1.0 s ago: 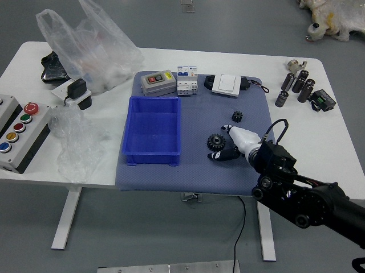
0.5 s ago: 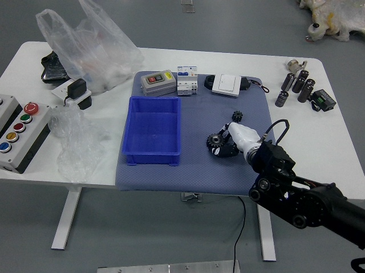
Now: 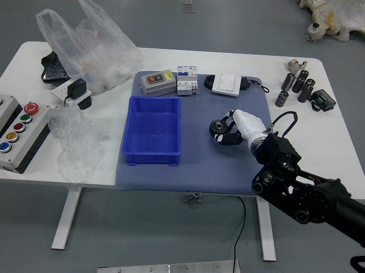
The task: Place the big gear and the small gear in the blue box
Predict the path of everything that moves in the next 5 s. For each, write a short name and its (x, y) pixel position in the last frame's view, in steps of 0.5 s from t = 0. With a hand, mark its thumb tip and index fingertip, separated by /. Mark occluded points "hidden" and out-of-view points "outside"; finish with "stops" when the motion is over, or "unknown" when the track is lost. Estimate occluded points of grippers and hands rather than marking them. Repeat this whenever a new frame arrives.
big black gear: (218, 127) (208, 99) (173, 113) (160, 134) (161, 137) stops
small black gear: hidden (237, 117) (237, 117) (237, 117) (237, 117) (237, 117) (237, 117) (237, 117) (240, 116) (219, 108) (167, 105)
white and black robot hand: (216, 135)/(222, 121) (205, 107)/(212, 92) (172, 122)/(176, 103) (158, 133)/(159, 95) (207, 105)/(216, 72) (236, 109)/(248, 84) (222, 118)/(242, 96) (229, 122)/(238, 110) (236, 120)/(241, 110) (217, 113)/(219, 101) (168, 112)/(167, 98)

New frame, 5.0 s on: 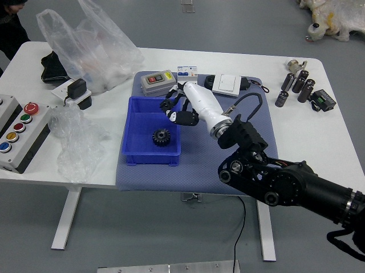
small black gear: (167, 105) (152, 111) (149, 134) stops
white and black robot hand: (168, 112)/(167, 98) (154, 114)/(150, 94) (162, 112)/(161, 95) (202, 83)/(207, 69) (238, 79)/(242, 74) (262, 88)/(265, 83) (288, 93)/(292, 79) (311, 84)/(315, 69) (320, 83)/(325, 69) (322, 82)/(326, 69) (324, 81)/(327, 69)

